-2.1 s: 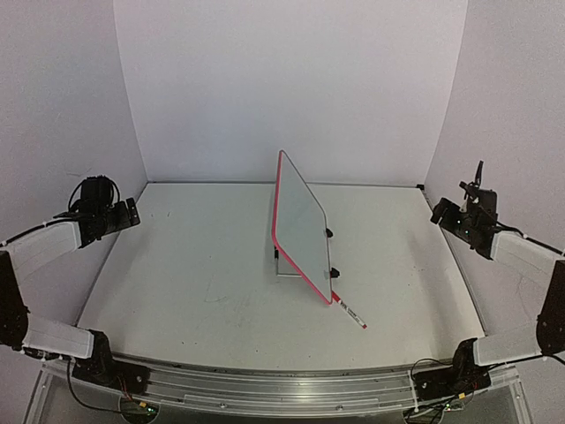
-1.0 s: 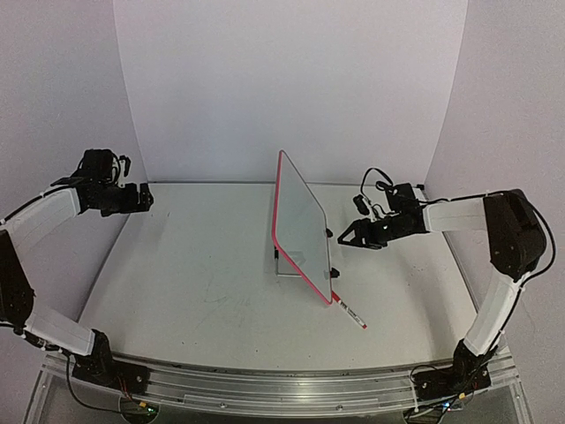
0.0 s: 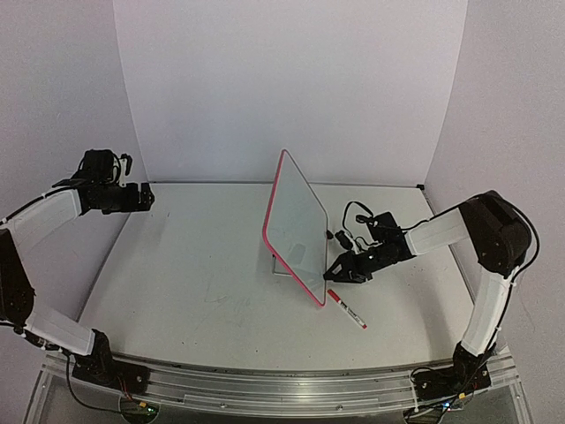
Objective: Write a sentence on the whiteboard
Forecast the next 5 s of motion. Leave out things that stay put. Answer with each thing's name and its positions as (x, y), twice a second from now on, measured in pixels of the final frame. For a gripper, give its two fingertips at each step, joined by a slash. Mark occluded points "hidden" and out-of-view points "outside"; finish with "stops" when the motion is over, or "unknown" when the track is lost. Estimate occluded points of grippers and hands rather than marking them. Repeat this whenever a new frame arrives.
pink-framed whiteboard: (297, 228) (289, 227) (289, 227) (289, 227) (286, 227) (284, 226) (282, 226) (282, 217) (284, 213) stops
left gripper: (154, 200)/(154, 197) (156, 203)/(155, 201) (156, 205)/(155, 203) (157, 207)/(156, 204) (157, 207)/(156, 204) (157, 207)/(156, 204) (157, 207)/(156, 204) (158, 206)/(157, 203) (157, 203)/(157, 201) (160, 203)/(159, 200) (175, 206)/(174, 204)
right gripper: (323, 278)/(324, 276) (311, 291)/(312, 288) (318, 273)/(319, 271) (313, 275)/(314, 272) (307, 279)/(308, 277) (300, 284)/(301, 281) (293, 289)/(295, 286) (270, 276)/(272, 273) (261, 270)/(263, 268) (271, 274)/(274, 272) (317, 300)/(322, 295)

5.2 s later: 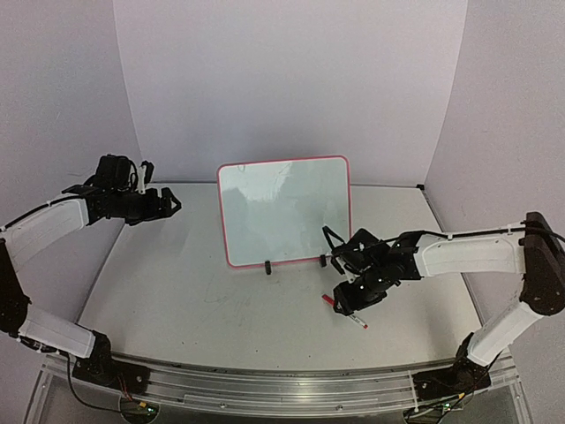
white marker pen: (350, 315) (350, 315) (350, 315) (325, 288) (305, 266) (304, 264) (304, 246) (302, 224) (299, 198) stops
red marker cap: (329, 300) (329, 300) (329, 300) (308, 266) (287, 241) (284, 239) (280, 224) (274, 205) (269, 184) stops
left gripper: (181, 208)/(180, 205) (184, 211)/(183, 208) (188, 216)/(187, 213) (230, 225)/(229, 221) (285, 237)/(285, 232) (288, 239)/(289, 234) (282, 223)/(283, 218) (275, 204)/(276, 199) (267, 184)/(268, 178) stops
right gripper: (335, 310)/(341, 305) (342, 315)/(349, 310) (349, 319)/(354, 314) (325, 293)/(328, 289) (305, 272)/(308, 268) (303, 270)/(306, 266) (303, 251)/(305, 246) (302, 229)/(302, 220) (297, 208)/(294, 190) (294, 201)/(293, 184) (292, 196)/(292, 187)

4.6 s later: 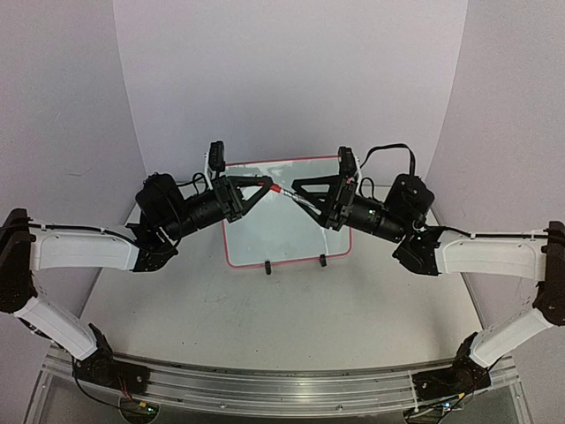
white marker pen: (302, 201) (303, 197) (300, 198) (307, 201) (321, 206) (323, 218) (328, 221) (326, 219) (300, 213) (292, 209) (282, 209)
red marker cap: (272, 186) (273, 184) (267, 184) (241, 194) (214, 239) (215, 290) (218, 288) (218, 301) stops
left gripper: (271, 185)/(271, 180) (272, 184)/(272, 178) (266, 184)/(266, 179) (241, 194)/(241, 189) (216, 238)/(217, 234) (216, 288)/(218, 284) (215, 288)/(223, 283) (222, 269)/(227, 264) (211, 189)/(212, 185) (222, 190)/(224, 185) (221, 197)/(222, 193)
right gripper: (294, 200)/(293, 183) (291, 196)/(292, 187) (292, 198)/(293, 193) (302, 202)/(303, 197) (315, 206)/(316, 202) (316, 219)/(317, 215) (320, 222)/(321, 217) (318, 220)/(319, 216) (292, 214)/(293, 209) (285, 210)/(286, 207) (275, 210)/(276, 207)

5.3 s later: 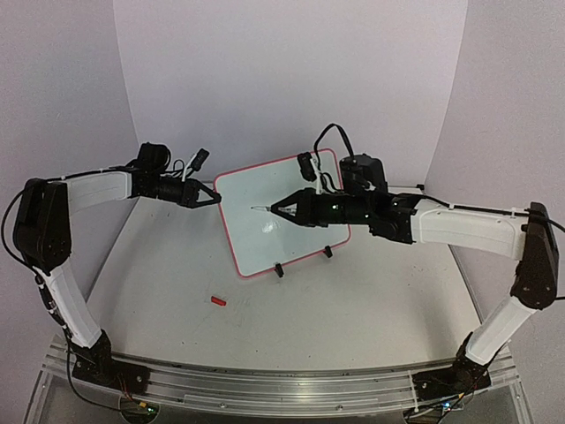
white marker pen: (276, 209) (260, 196) (246, 187) (242, 187) (244, 188) (246, 191) (245, 194) (243, 185) (243, 188) (244, 197) (247, 214)
right gripper: (270, 210)/(271, 207) (253, 197)/(254, 193) (238, 189)/(239, 185) (235, 188)/(236, 185) (236, 189)/(237, 185) (239, 192)/(240, 188) (238, 195)/(239, 192) (236, 185)/(237, 182) (236, 189)/(237, 186) (237, 198)/(238, 195) (240, 216)/(241, 212)

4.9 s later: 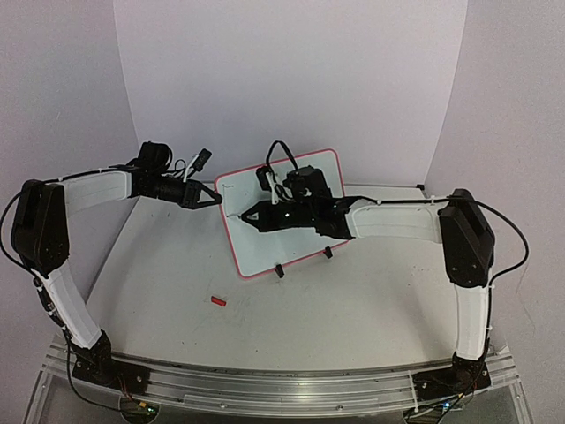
white marker pen: (246, 216) (248, 205) (245, 200) (245, 201) (248, 201) (251, 201) (256, 183) (265, 195) (260, 203) (257, 200) (258, 209)
right gripper: (240, 218)/(241, 215) (242, 207)/(243, 203) (238, 201)/(239, 197) (239, 202)/(240, 199) (241, 202)/(242, 199) (243, 203)/(244, 200) (250, 185)/(251, 181) (260, 197)/(260, 193) (254, 205)/(255, 201) (251, 202)/(252, 198) (251, 211)/(252, 208)

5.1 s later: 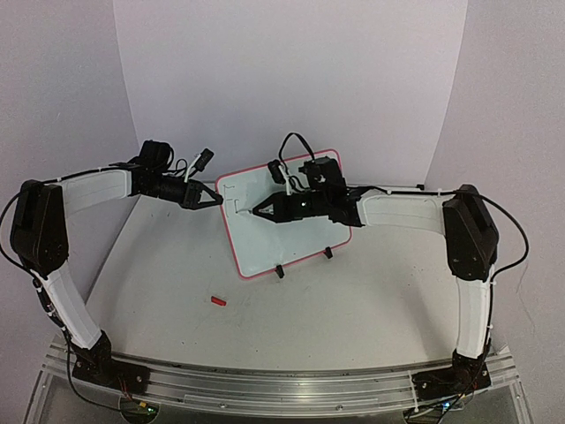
white marker pen: (258, 210) (259, 206) (260, 199) (260, 200) (263, 200) (267, 197) (265, 193) (266, 194) (267, 213) (267, 204) (265, 187)
right gripper: (252, 213)/(252, 209) (253, 208)/(253, 204) (253, 201)/(254, 197) (254, 202)/(255, 198) (257, 202)/(258, 198) (261, 199)/(262, 195) (259, 194)/(259, 190) (260, 196)/(260, 193) (261, 215)/(262, 211) (261, 206)/(262, 202) (259, 188)/(260, 184)

